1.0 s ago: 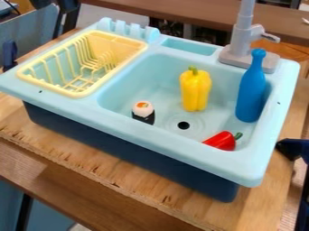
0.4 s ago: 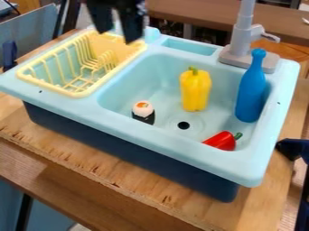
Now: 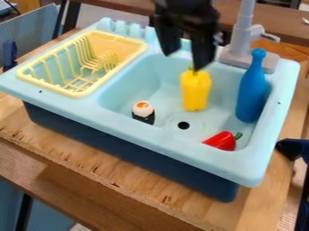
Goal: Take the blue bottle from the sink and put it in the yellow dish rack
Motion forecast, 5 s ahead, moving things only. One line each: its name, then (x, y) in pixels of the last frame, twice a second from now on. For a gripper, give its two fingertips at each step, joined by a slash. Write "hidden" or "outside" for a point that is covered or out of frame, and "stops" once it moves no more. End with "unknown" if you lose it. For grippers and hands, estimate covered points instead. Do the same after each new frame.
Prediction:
blue bottle: (252, 90) (252, 90) (252, 90) (252, 90) (252, 90) (252, 90) (252, 89) (190, 57) (122, 42) (93, 19) (49, 34)
black robot gripper: (171, 54)/(203, 70) (203, 53)/(236, 68) (226, 51)/(261, 66) (234, 52)/(269, 67) (234, 61)/(267, 76) (240, 69)/(265, 81) (245, 69)/(260, 76) (180, 28)/(195, 35) (107, 14)/(117, 18) (80, 2)/(90, 3) (37, 8)/(47, 13)

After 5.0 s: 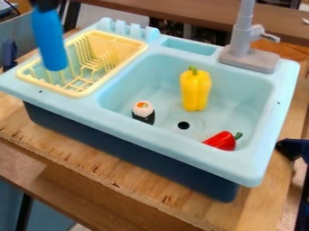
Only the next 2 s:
blue bottle: (49, 34) (40, 48) (48, 56) (50, 63) (48, 64)
black robot gripper: (37, 8)/(47, 13) (27, 25)/(37, 29) (37, 34)/(47, 38) (33, 38)/(46, 43) (21, 35)/(40, 42)

